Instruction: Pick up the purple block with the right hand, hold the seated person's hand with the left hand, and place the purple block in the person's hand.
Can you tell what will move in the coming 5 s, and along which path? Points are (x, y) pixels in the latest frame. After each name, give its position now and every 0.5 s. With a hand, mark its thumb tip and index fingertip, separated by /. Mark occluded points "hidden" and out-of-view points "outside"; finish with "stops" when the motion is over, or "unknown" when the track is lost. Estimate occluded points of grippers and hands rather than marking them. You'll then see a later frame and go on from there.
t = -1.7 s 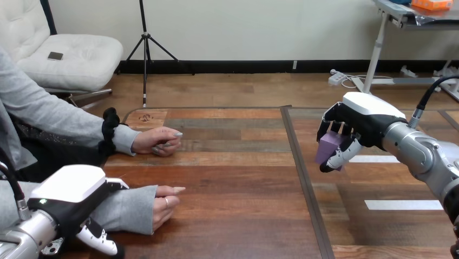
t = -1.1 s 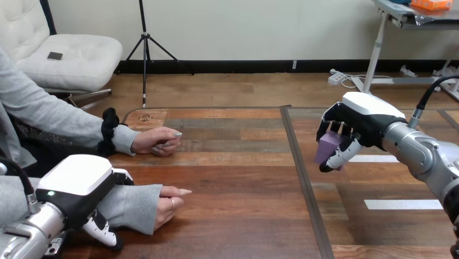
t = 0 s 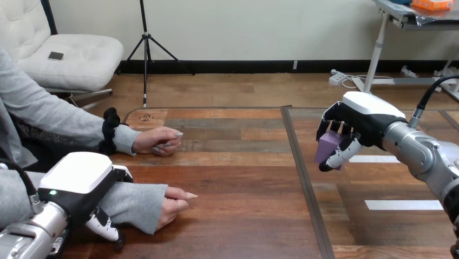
left robot hand: (120, 244)/(133, 185) (120, 242)/(131, 184) (120, 240)/(129, 184) (122, 238)/(129, 184) (124, 236)/(129, 185) (128, 233)/(129, 185) (131, 230)/(130, 184) (134, 228)/(131, 184) (135, 226)/(132, 182) (138, 222)/(133, 178) (141, 212)/(134, 168)
human hand on the right: (196, 196)/(184, 205) (197, 196)/(185, 204) (198, 197)/(185, 204) (198, 197)/(186, 204) (199, 197)/(186, 204) (199, 197)/(187, 204) (199, 197)/(188, 205) (201, 196)/(189, 204) (203, 194)/(191, 203) (205, 187)/(194, 197) (207, 172)/(199, 182)

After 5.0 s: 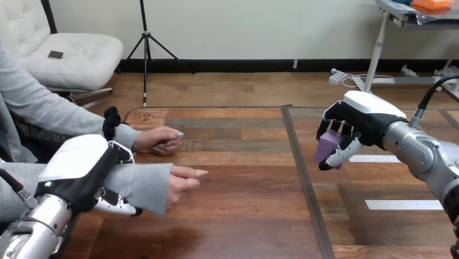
purple block: (331, 149) (330, 149) (329, 149) (328, 149) (327, 149) (326, 149) (323, 150) (313, 150) (301, 145) (288, 139) (276, 134)
left robot hand: (141, 212)/(134, 168) (142, 208)/(135, 165) (143, 205)/(135, 162) (146, 203)/(137, 161) (151, 202)/(142, 161) (157, 201)/(148, 160) (166, 196)/(156, 156) (176, 192)/(165, 151) (184, 189)/(173, 148) (188, 187)/(177, 146) (192, 184)/(180, 143)
right robot hand: (320, 166)/(318, 139) (320, 166)/(318, 139) (319, 167)/(317, 139) (318, 167)/(316, 139) (317, 167)/(315, 139) (316, 167)/(314, 139) (313, 168)/(311, 140) (304, 167)/(301, 139) (292, 163)/(288, 136) (279, 159)/(275, 131) (267, 155)/(262, 126)
human hand on the right: (207, 172)/(199, 182) (208, 168)/(204, 180) (208, 163)/(210, 177) (210, 160)/(221, 182) (213, 157)/(232, 188) (219, 153)/(239, 190) (227, 145)/(250, 189) (235, 137)/(261, 184) (242, 133)/(271, 180) (245, 126)/(275, 181) (248, 120)/(278, 181)

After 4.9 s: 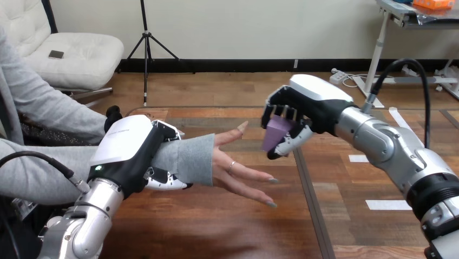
purple block: (278, 134) (268, 131) (259, 128) (250, 125) (248, 135) (249, 141) (249, 143) stops
left robot hand: (191, 185)/(180, 144) (194, 182)/(182, 141) (196, 179)/(184, 139) (199, 176)/(186, 136) stops
right robot hand: (269, 155)/(264, 127) (260, 153)/(253, 123) (251, 150)/(242, 119) (242, 148)/(232, 114) (242, 156)/(229, 121) (245, 161)/(229, 126) (246, 162)/(229, 128) (247, 163)/(230, 128) (248, 164)/(231, 129) (248, 165)/(231, 129) (245, 161)/(231, 129)
human hand on the right: (247, 122)/(278, 181) (248, 114)/(280, 179) (248, 107)/(282, 177) (249, 100)/(284, 175) (256, 112)/(281, 179) (258, 122)/(279, 180) (259, 125)/(278, 180) stops

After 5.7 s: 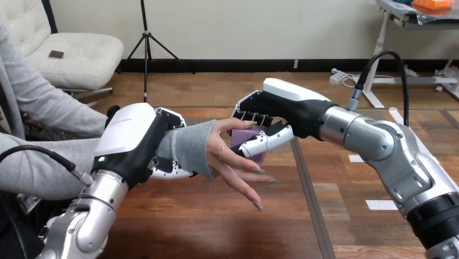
left robot hand: (196, 173)/(185, 132) (196, 174)/(185, 133) (196, 174)/(186, 133) (197, 175)/(187, 134) (197, 176)/(187, 135) (197, 176)/(187, 135) (197, 175)/(186, 134) (196, 175)/(184, 133) (195, 176)/(183, 133) (193, 178)/(181, 134) (207, 178)/(191, 126)
right robot hand: (235, 150)/(233, 127) (233, 141)/(238, 127) (236, 130)/(245, 125) (248, 119)/(255, 121) (264, 109)/(266, 115) (281, 105)/(277, 111) (298, 109)/(284, 114) (316, 112)/(291, 118) (324, 119)/(293, 124) (332, 127)/(296, 131) (350, 119)/(305, 120)
human hand on the right: (256, 124)/(265, 172) (256, 123)/(261, 178) (256, 124)/(259, 181) (256, 127)/(264, 181) (258, 127)/(272, 179) (258, 128)/(275, 169) (257, 129)/(271, 155) (257, 129)/(268, 140) (255, 130)/(266, 141) (254, 131)/(265, 142) (254, 125)/(266, 135)

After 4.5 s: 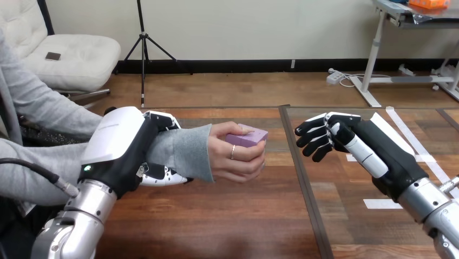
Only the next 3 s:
purple block: (247, 142) (247, 138) (240, 158) (228, 184) (204, 198) (183, 187) (180, 185)
left robot hand: (193, 178)/(181, 134) (207, 178)/(191, 126) (205, 179)/(193, 130) (196, 181)/(192, 137) (180, 177)/(185, 139) (157, 165)/(167, 136) (141, 161)/(147, 138)
right robot hand: (332, 127)/(296, 131) (350, 119)/(305, 120) (367, 122)/(315, 118) (381, 131)/(324, 121) (385, 145)/(325, 130) (389, 156)/(327, 138) (388, 161)/(328, 144)
human hand on the right: (254, 131)/(265, 142) (254, 125)/(266, 135) (247, 149)/(259, 160) (234, 181)/(245, 194) (207, 194)/(217, 208) (179, 175)/(193, 186) (179, 174)/(192, 184)

